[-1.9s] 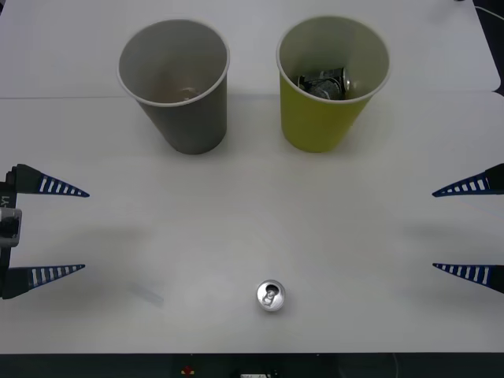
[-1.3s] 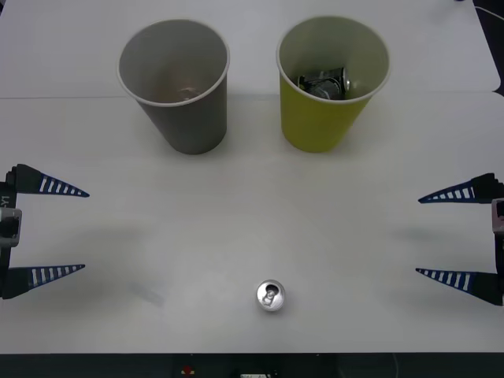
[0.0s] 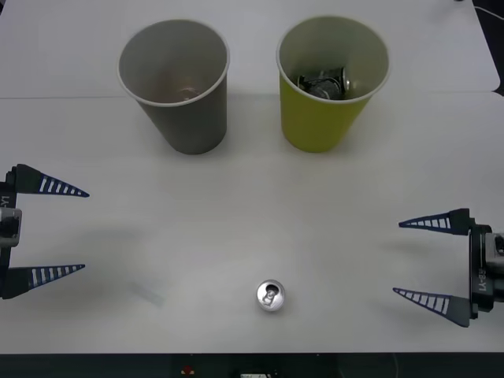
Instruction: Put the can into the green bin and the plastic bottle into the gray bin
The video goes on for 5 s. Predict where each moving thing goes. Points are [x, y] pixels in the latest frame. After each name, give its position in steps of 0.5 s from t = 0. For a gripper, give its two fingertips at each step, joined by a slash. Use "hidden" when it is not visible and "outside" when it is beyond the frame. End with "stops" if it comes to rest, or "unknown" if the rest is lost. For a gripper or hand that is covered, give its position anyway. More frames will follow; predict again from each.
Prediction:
black Pepsi can: [271, 297] [271, 297] [271, 297] [271, 297] [271, 297] [271, 295] [272, 293] [272, 289] [283, 279] [311, 264] [340, 254]
robot's right gripper: [397, 287]/[401, 228] [370, 314]/[374, 255] [344, 322]/[350, 264] [311, 324]/[320, 269] [286, 325]/[296, 271] [263, 320]/[275, 266] [250, 311]/[260, 270] [253, 287]/[254, 284] [265, 281]/[266, 278] [294, 263]/[295, 260] [326, 253]/[327, 250]

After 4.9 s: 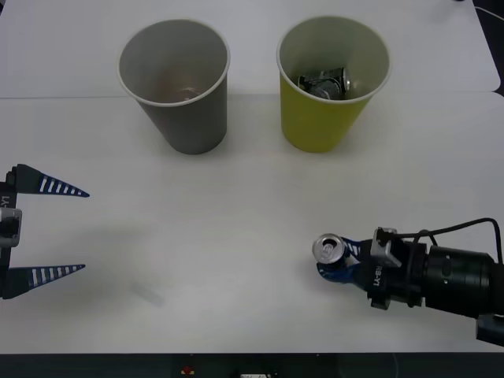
black Pepsi can: [333, 255] [360, 249] [382, 230] [389, 167] [390, 104] [377, 68] [365, 32] [351, 42] [347, 67] [351, 72] [351, 72]
robot's right gripper: [318, 256]/[319, 253] [349, 252]/[350, 248] [361, 234]/[362, 230] [368, 159]/[371, 156] [372, 82]/[375, 79] [363, 16]/[366, 13] [349, 10]/[352, 8] [343, 17]/[355, 7] [321, 33]/outside [318, 20]/outside [321, 31]/outside

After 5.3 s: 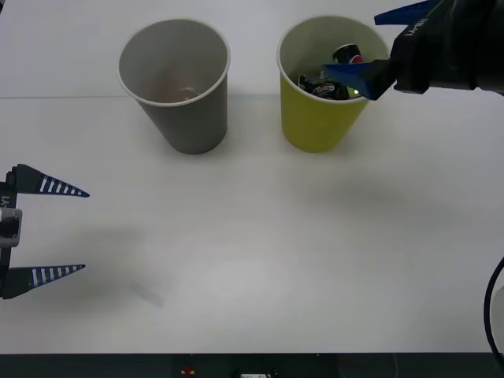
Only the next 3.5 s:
robot's right gripper: [329, 64]/[376, 20] [335, 121]/[377, 74] [346, 171]/[379, 117] [360, 211]/[386, 155] [375, 233]/[392, 177] [394, 245]/[407, 186] [423, 254]/[431, 193] [437, 257]/[445, 195]

